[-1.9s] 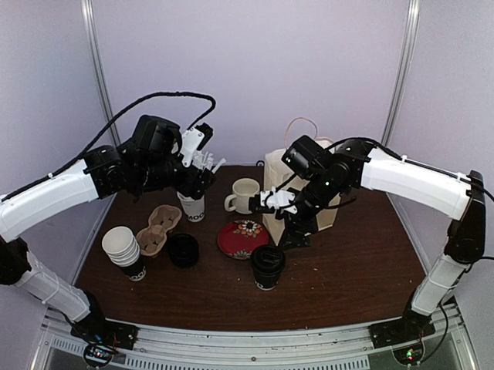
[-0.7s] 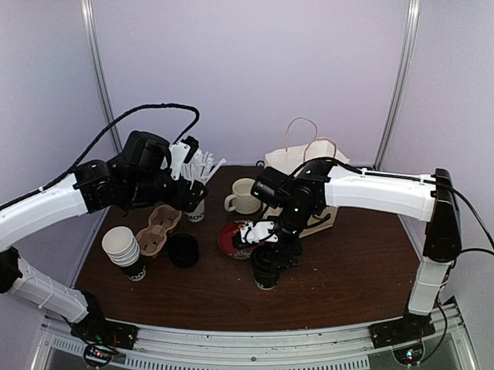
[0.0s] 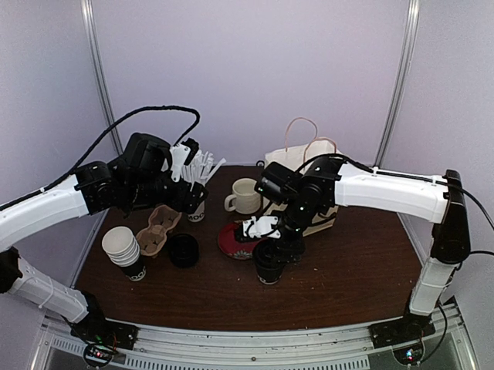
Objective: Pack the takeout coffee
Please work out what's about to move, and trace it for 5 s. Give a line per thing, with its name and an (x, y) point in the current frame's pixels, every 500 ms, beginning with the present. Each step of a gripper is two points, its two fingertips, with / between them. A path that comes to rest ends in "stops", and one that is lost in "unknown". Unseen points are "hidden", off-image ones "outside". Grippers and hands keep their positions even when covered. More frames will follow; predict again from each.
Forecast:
black lidded coffee cup: (269, 261) (328, 248) (374, 225) (377, 216) (379, 211) stops
robot's left gripper: (182, 182)/(207, 194) (191, 180)/(215, 194) (201, 173)/(224, 188) (198, 172)/(222, 188) (199, 173)/(222, 188) (199, 173)/(222, 188) (188, 181)/(209, 195) (158, 204)/(172, 212) (123, 237)/(135, 243) (131, 243)/(135, 245) (127, 240)/(127, 241)
robot's right gripper: (274, 266)/(272, 241) (327, 249)/(330, 228) (373, 220)/(384, 208) (375, 208)/(388, 201) (378, 201)/(391, 195) (376, 200)/(394, 194) (380, 183)/(397, 178) (343, 231)/(345, 215) (315, 263)/(313, 249) (314, 267)/(313, 253) (313, 269)/(312, 255)

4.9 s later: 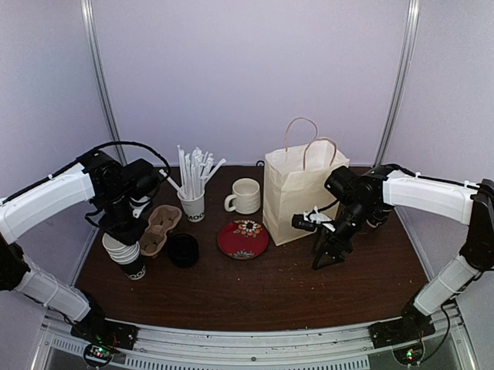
stack of paper cups: (125, 253) (113, 231) (123, 237) (117, 232) (116, 235) (121, 239) (127, 245) (130, 247) (130, 247) (124, 239) (128, 237)
black paper cup with white interior: (121, 245) (109, 223) (118, 229) (113, 224) (111, 226) (116, 231) (122, 237) (126, 240) (126, 240) (120, 231) (124, 229)
brown cardboard cup carrier: (159, 230) (155, 221) (159, 219) stops
robot's left gripper: (130, 242)/(130, 243) (117, 218)/(118, 218) (122, 220)/(123, 220) (120, 218)/(120, 219) (113, 217)/(114, 217) (127, 225)/(127, 225) (131, 235)/(134, 236) (135, 233)/(137, 233) (134, 233)/(140, 235) (132, 234)/(133, 234) (131, 225)/(132, 226)

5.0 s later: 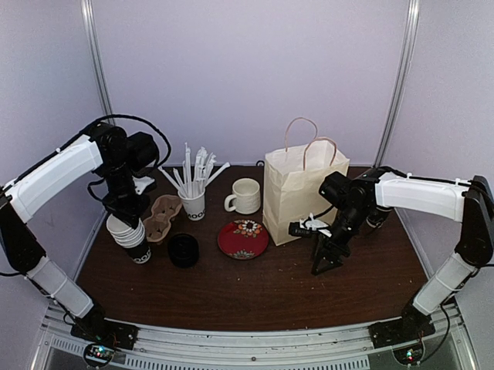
black paper cup with white interior: (124, 229) (121, 226) (122, 228) (122, 237) (122, 231) (122, 229) (121, 226) (119, 211) (184, 229) (247, 254) (270, 269)
robot's left gripper: (135, 226)/(135, 227) (128, 219)/(129, 219) (129, 222)/(130, 222) (127, 231)/(128, 231) (129, 226)/(129, 227) (129, 226)/(130, 226) (129, 221)/(129, 222) (116, 202)/(117, 202) (178, 220)/(178, 220) (258, 267)/(258, 268) (273, 275)/(274, 277)
robot's right gripper: (313, 274)/(312, 261) (314, 275)/(312, 262) (306, 269)/(304, 255) (292, 250)/(290, 236) (290, 251)/(288, 238) (280, 248)/(281, 236) (278, 249)/(278, 238) (287, 255)/(285, 243) (316, 243)/(317, 230) (336, 230)/(345, 220) (336, 228)/(345, 217)

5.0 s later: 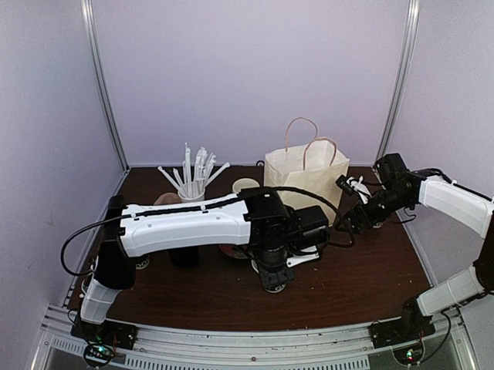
black plastic lid: (183, 247) (183, 247) (183, 247) (183, 247) (183, 247) (183, 247) (184, 244) (191, 226) (227, 175) (240, 163) (246, 162)
robot's left gripper: (273, 275)/(274, 276) (271, 266)/(275, 281) (191, 223)/(203, 239) (182, 232)/(195, 245) (171, 233)/(180, 239) (172, 235)/(179, 240) (174, 237)/(175, 237) (178, 224)/(179, 224) (221, 173)/(222, 174) (236, 162)/(236, 162) (243, 161)/(244, 161)
robot's right gripper: (336, 228)/(345, 217) (335, 229)/(344, 218) (335, 229)/(344, 219) (335, 229)/(344, 219) (335, 230)/(344, 219) (334, 231)/(343, 221) (334, 232)/(342, 222) (333, 227)/(341, 219) (306, 173)/(308, 172) (263, 156)/(258, 173) (256, 156)/(251, 174)

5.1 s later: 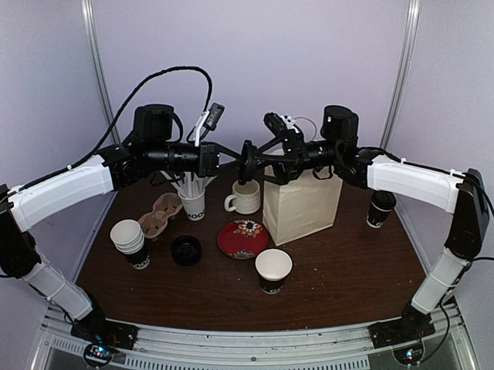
black plastic lid: (247, 162) (248, 162) (251, 173) (263, 203) (276, 236) (277, 254) (276, 260) stops
robot's left gripper: (243, 161)/(244, 161) (244, 160)/(245, 160) (245, 164)/(248, 166) (214, 174)/(224, 183) (200, 187)/(212, 198) (195, 191)/(207, 203) (195, 195)/(206, 207) (194, 200)/(206, 212) (194, 201)/(206, 214) (205, 211)/(219, 217) (236, 245)/(249, 247)
robot's right gripper: (255, 156)/(250, 174) (254, 153)/(248, 171) (252, 163)/(248, 177) (279, 201)/(280, 196) (290, 239)/(289, 216) (278, 265)/(274, 241) (282, 269)/(277, 245) (279, 271)/(274, 247) (278, 276)/(272, 247) (302, 252)/(299, 216) (305, 252)/(312, 244)

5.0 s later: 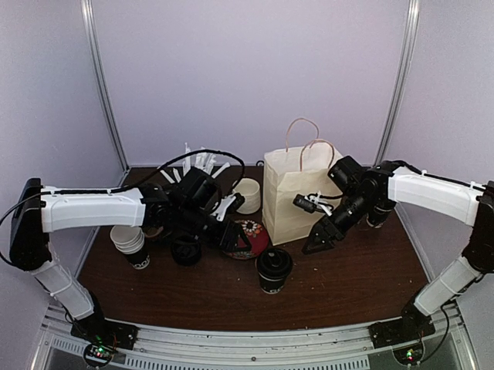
black paper cup with white interior: (272, 271) (272, 271) (273, 271) (273, 273) (272, 274) (272, 274) (272, 274) (272, 274) (272, 274) (271, 274) (264, 277)
black plastic lid: (274, 263) (274, 263) (274, 263) (274, 263) (274, 264) (273, 264) (273, 264) (273, 264) (273, 264) (271, 265) (264, 267)
robot's left gripper: (236, 246)/(250, 248) (245, 255)/(258, 256) (247, 259)/(260, 259) (246, 258)/(257, 258) (249, 260)/(258, 260) (249, 258)/(258, 259) (250, 257)/(258, 259) (250, 257)/(259, 259) (249, 260)/(257, 262) (245, 254)/(256, 259) (245, 245)/(257, 252)
robot's right gripper: (304, 252)/(310, 245) (292, 252)/(298, 249) (285, 255)/(290, 252) (280, 258)/(286, 255) (281, 259)/(286, 257) (282, 257)/(288, 255) (291, 257)/(295, 255) (289, 260)/(293, 259) (289, 262)/(293, 262) (291, 256)/(296, 253) (295, 258)/(300, 252)

